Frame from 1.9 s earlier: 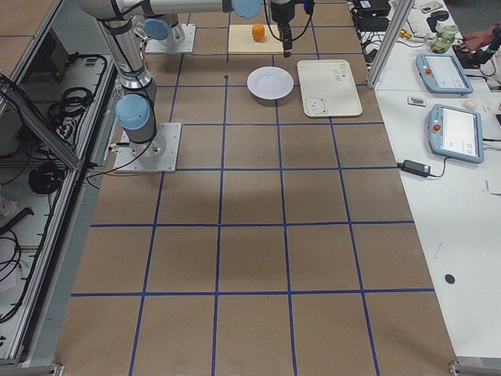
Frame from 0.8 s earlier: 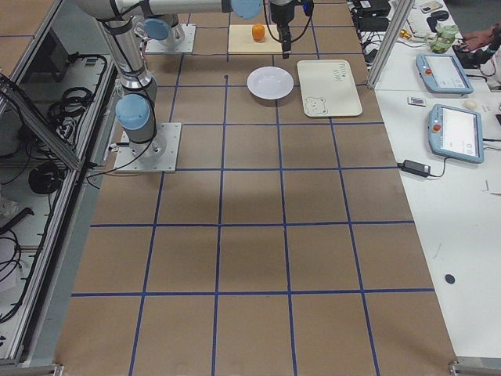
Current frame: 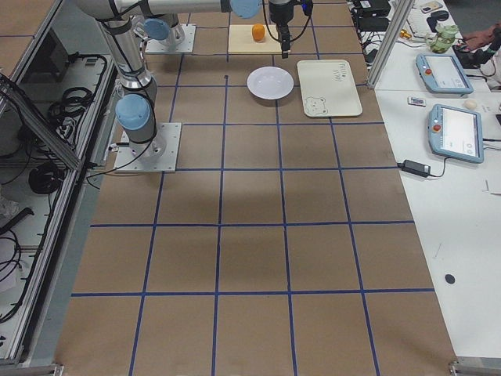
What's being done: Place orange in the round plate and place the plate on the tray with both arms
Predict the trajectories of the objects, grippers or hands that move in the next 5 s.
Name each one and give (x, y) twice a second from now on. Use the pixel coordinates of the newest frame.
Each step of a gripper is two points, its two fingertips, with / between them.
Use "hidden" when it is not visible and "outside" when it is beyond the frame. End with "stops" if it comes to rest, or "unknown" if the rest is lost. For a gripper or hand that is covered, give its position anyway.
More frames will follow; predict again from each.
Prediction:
orange: (258, 32) (258, 32) (258, 32) (258, 32) (258, 32) (259, 33) (262, 41) (265, 49) (268, 58) (268, 74) (268, 77)
robot's left gripper: outside outside/(260, 3) (257, 10)/(257, 19) (257, 15)/(258, 25) (258, 23)/(258, 32) (259, 27)/(258, 34) (265, 27)/(266, 34) (267, 36)/(270, 44) (266, 53)/(271, 61) (266, 68)/(271, 76) (264, 70)/(270, 80)

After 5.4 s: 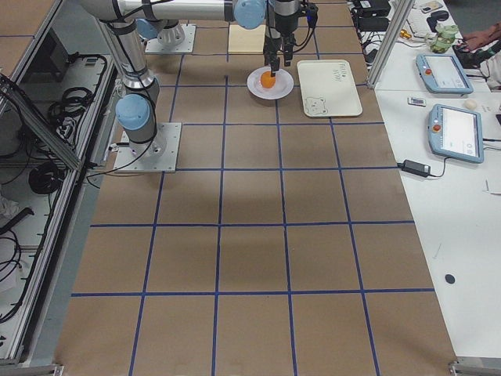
white round plate: (270, 82) (270, 82) (270, 82) (270, 82) (270, 82) (270, 82) (275, 79) (280, 76) (286, 73) (305, 76) (324, 80)
robot's left gripper: (267, 65)/(273, 75) (269, 44)/(273, 54) (260, 22)/(263, 31) (260, 4)/(262, 13) outside/(264, 2) outside outside outside outside outside outside
robot's right gripper: (286, 50)/(288, 66) (286, 64)/(286, 82) (276, 81)/(276, 99) (267, 87)/(268, 105) (265, 88)/(266, 105) (265, 90)/(266, 104) (269, 92)/(269, 96) (274, 91)/(274, 92) (288, 84)/(288, 85) (303, 83)/(303, 84) (324, 87)/(324, 88)

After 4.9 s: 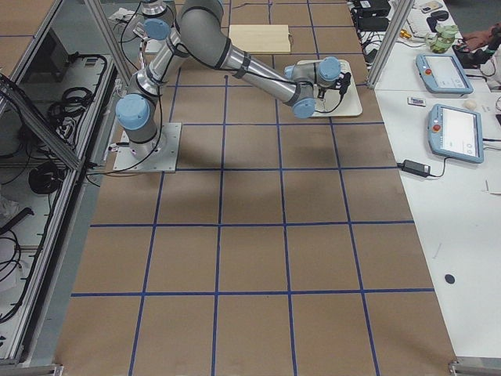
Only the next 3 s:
robot's right gripper: (323, 86)/(323, 87) (327, 88)/(327, 90) (331, 88)/(329, 98) (325, 96)/(323, 107) (300, 75)/(301, 86) (279, 52)/(282, 67) (275, 53)/(278, 68)

